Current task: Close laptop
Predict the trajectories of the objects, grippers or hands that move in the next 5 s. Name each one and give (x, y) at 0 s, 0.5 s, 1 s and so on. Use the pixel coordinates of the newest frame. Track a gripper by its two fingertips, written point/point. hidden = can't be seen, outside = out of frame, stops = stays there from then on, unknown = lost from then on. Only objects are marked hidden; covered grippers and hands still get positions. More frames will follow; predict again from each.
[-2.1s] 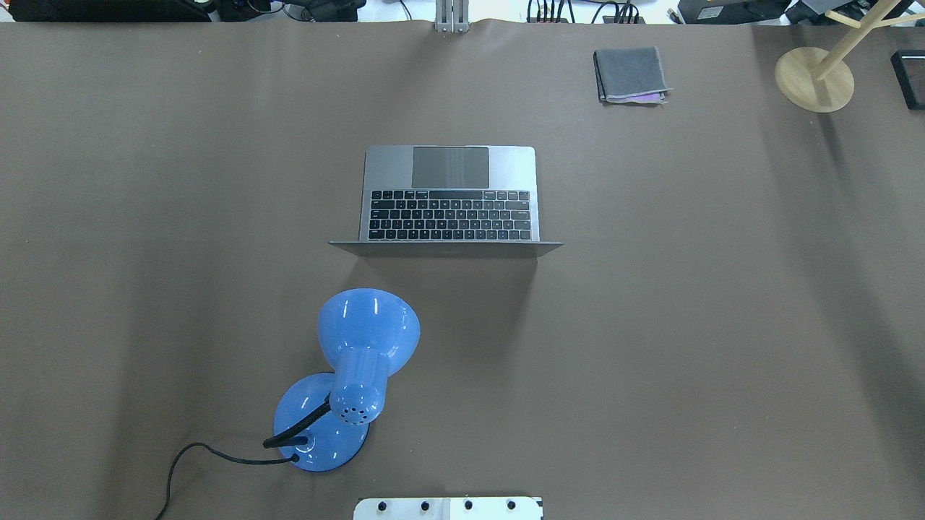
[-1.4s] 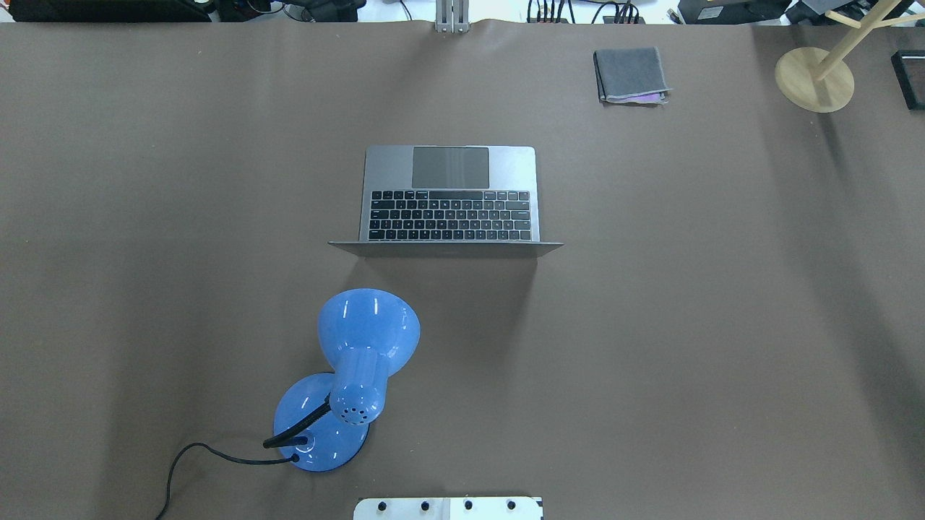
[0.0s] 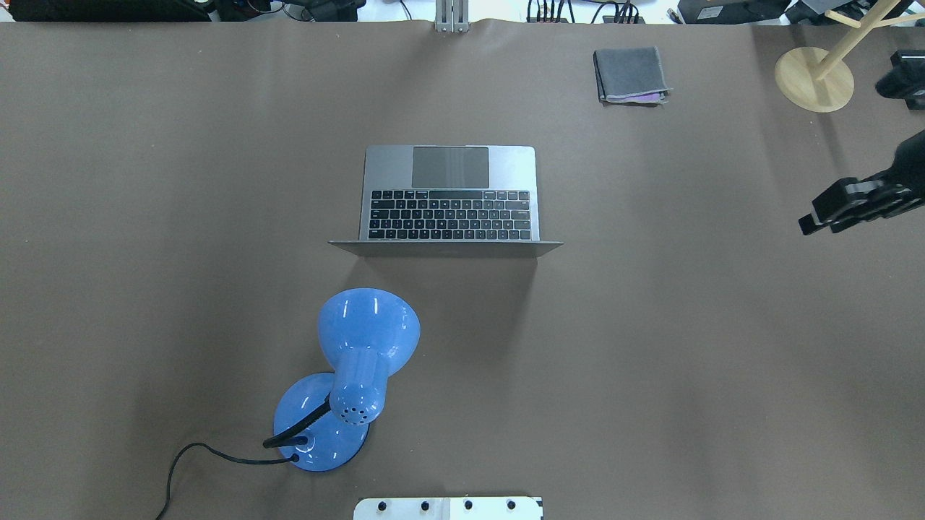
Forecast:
robot's left gripper: outside (156, 271)/(156, 271) (267, 301)/(267, 301) (320, 290)/(320, 290) (339, 293)/(339, 293) (360, 264)/(360, 264) (363, 204)/(363, 204) (365, 167)/(365, 167) (380, 147)/(380, 147) (380, 137)/(380, 137) (383, 148)/(383, 148)
robot's right gripper: (798, 233)/(830, 230) (667, 280)/(667, 280) (596, 308)/(596, 308) (567, 300)/(567, 300) (556, 282)/(556, 282) (555, 262)/(555, 262) (550, 230)/(550, 230) (534, 186)/(534, 186) (535, 157)/(535, 157) (525, 146)/(525, 146) (524, 150)/(524, 150)

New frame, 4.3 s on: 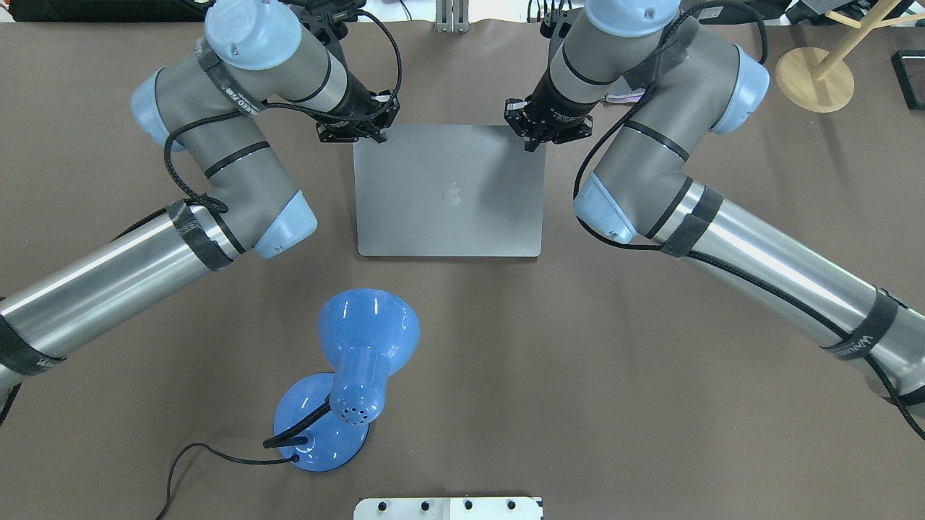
robot's left gripper: (383, 138)/(383, 138) (380, 146)/(380, 146) (390, 147)/(390, 147) (390, 140)/(390, 140) (278, 139)/(278, 139) (91, 163)/(91, 163) outside outside outside stops
robot's right gripper: (530, 149)/(530, 149) (523, 146)/(523, 146) (526, 155)/(526, 155) (526, 142)/(526, 142) (648, 106)/(654, 108) (818, 140)/(824, 141) outside outside outside outside outside

